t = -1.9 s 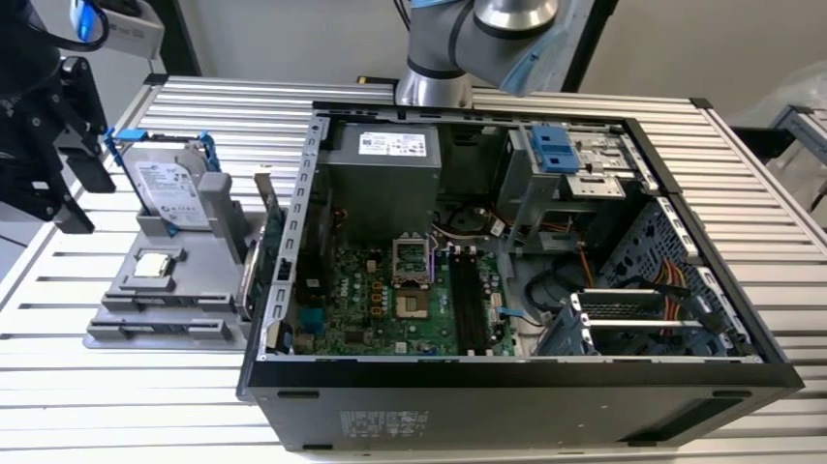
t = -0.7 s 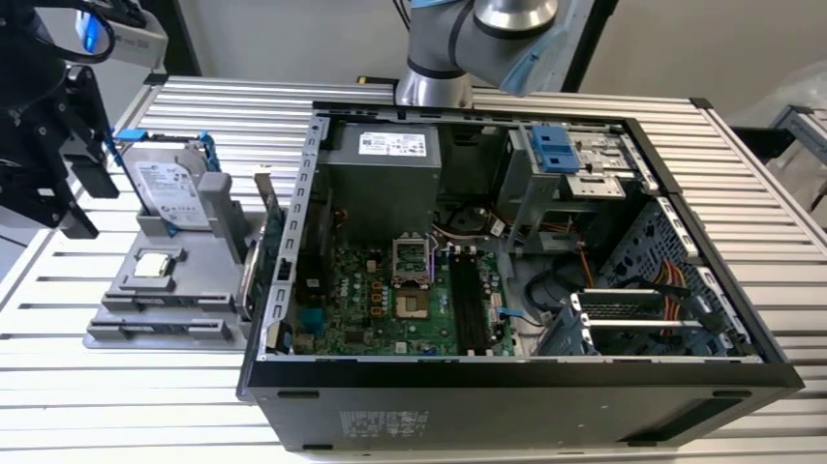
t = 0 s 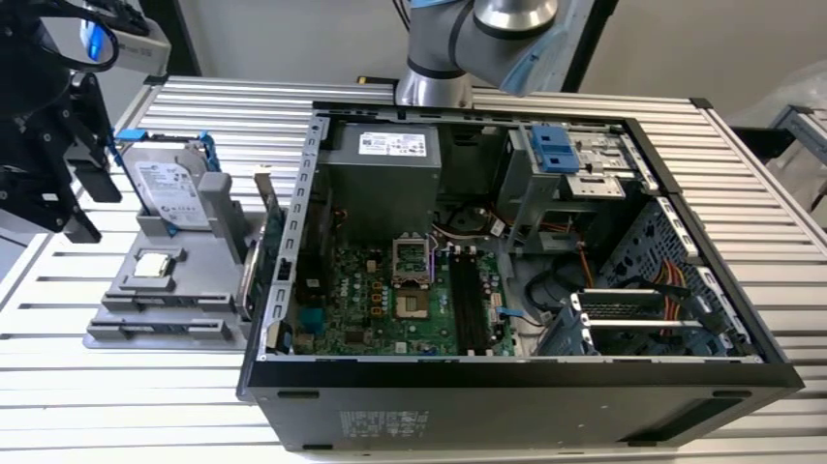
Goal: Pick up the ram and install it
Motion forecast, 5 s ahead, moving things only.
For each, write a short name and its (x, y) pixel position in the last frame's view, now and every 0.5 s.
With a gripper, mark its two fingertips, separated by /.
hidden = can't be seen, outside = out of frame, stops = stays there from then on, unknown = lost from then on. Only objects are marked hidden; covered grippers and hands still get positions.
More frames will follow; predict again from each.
gripper: (111, 172)/(70, 251) (113, 175)/(72, 254) (115, 178)/(74, 257) (116, 180)/(76, 259) (117, 182)/(78, 261) (119, 184)/(80, 263) (120, 187)/(82, 265) (121, 189)/(84, 267) (123, 191)/(85, 269) (124, 194)/(87, 272) (126, 197)/(90, 275)

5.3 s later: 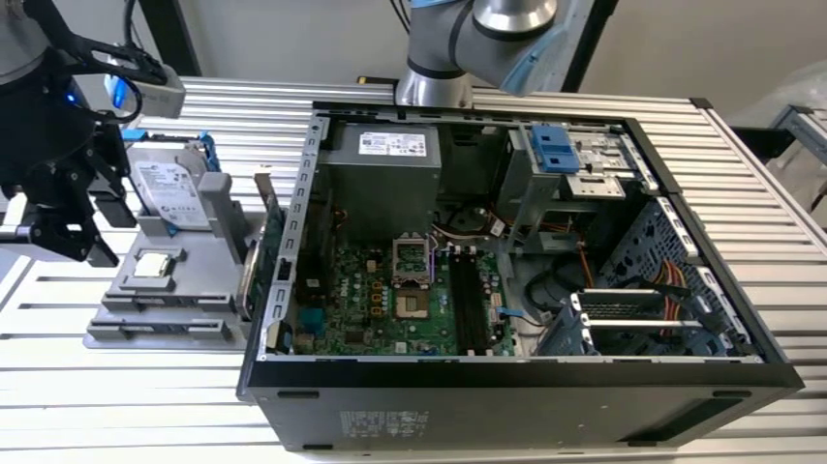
gripper: (127, 199)/(90, 276) (128, 202)/(92, 279) (130, 206)/(95, 283) (132, 210)/(98, 286) (134, 213)/(100, 289) (136, 216)/(103, 292) (137, 220)/(105, 295) (139, 223)/(107, 299) (141, 227)/(110, 302) (143, 231)/(112, 306) (145, 235)/(115, 309)

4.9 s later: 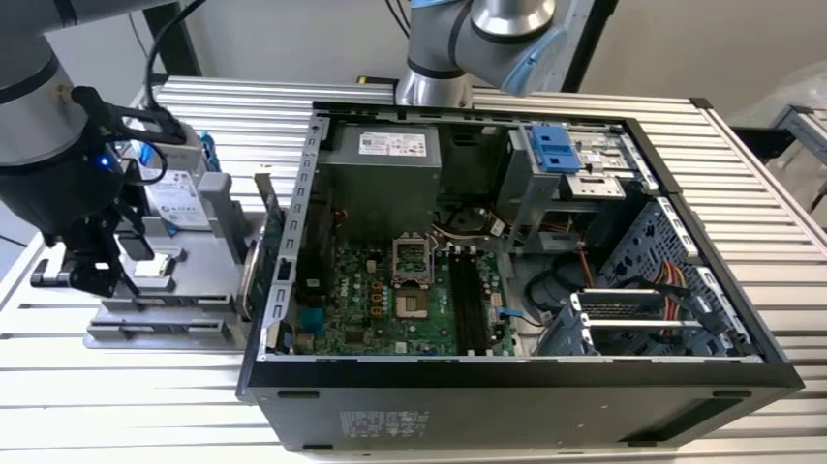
gripper: (145, 234)/(115, 309) (148, 239)/(118, 313) (150, 243)/(121, 316) (152, 246)/(124, 319) (153, 248)/(125, 321) (154, 250)/(126, 323) (154, 254)/(126, 327) (154, 258)/(127, 332) (155, 262)/(128, 336) (156, 266)/(130, 339) (158, 269)/(132, 342)

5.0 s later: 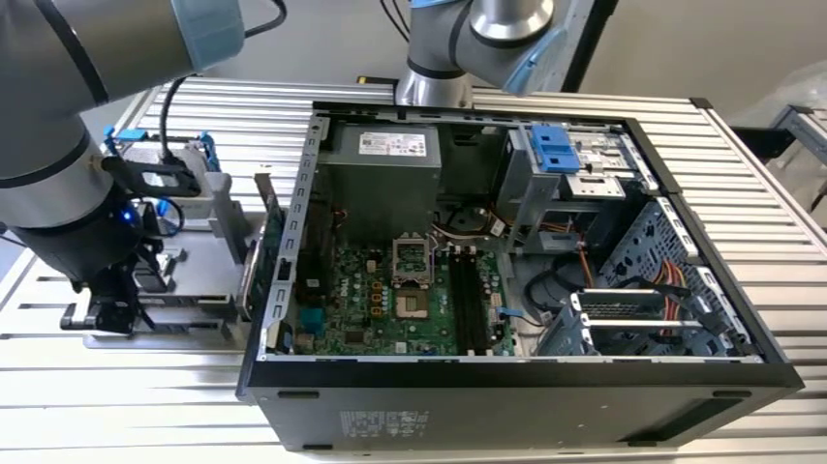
gripper: (158, 269)/(132, 342) (160, 272)/(135, 345) (162, 275)/(137, 347) (164, 278)/(139, 350) (166, 282)/(141, 353) (166, 284)/(142, 356) (167, 286)/(143, 358) (166, 288)/(143, 359) (166, 289)/(143, 360) (166, 289)/(143, 360) (159, 328)/(159, 328)

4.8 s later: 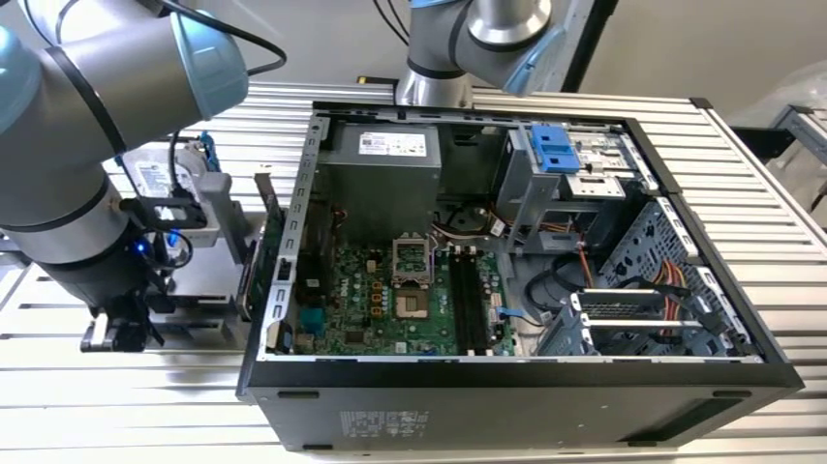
gripper: (164, 302)/(148, 350) (159, 328)/(159, 328) stops

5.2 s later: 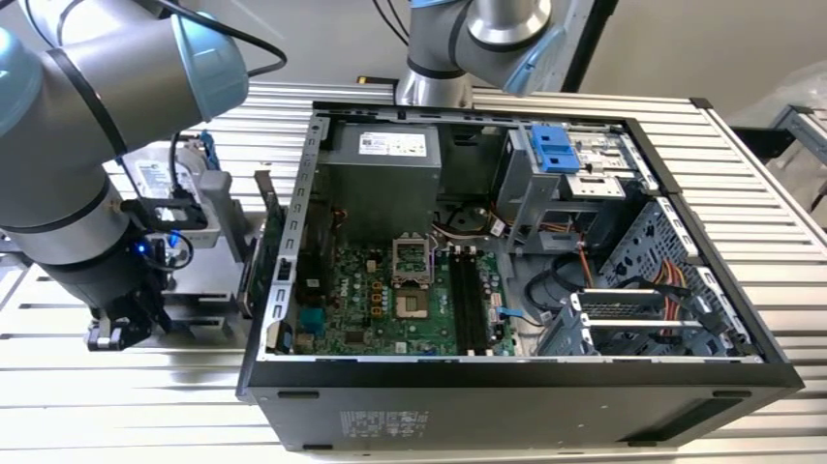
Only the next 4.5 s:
RAM stick: (158, 325) (155, 322) (152, 320) (149, 317) (147, 316) (147, 316) (146, 315) (143, 312) stops
gripper: (160, 329)/(160, 329) (158, 326)/(158, 326) (156, 324)/(156, 324) (153, 320)/(153, 320) (153, 319)/(153, 319) (152, 319)/(152, 319) (152, 318)/(152, 318) (150, 316)/(150, 316) stops

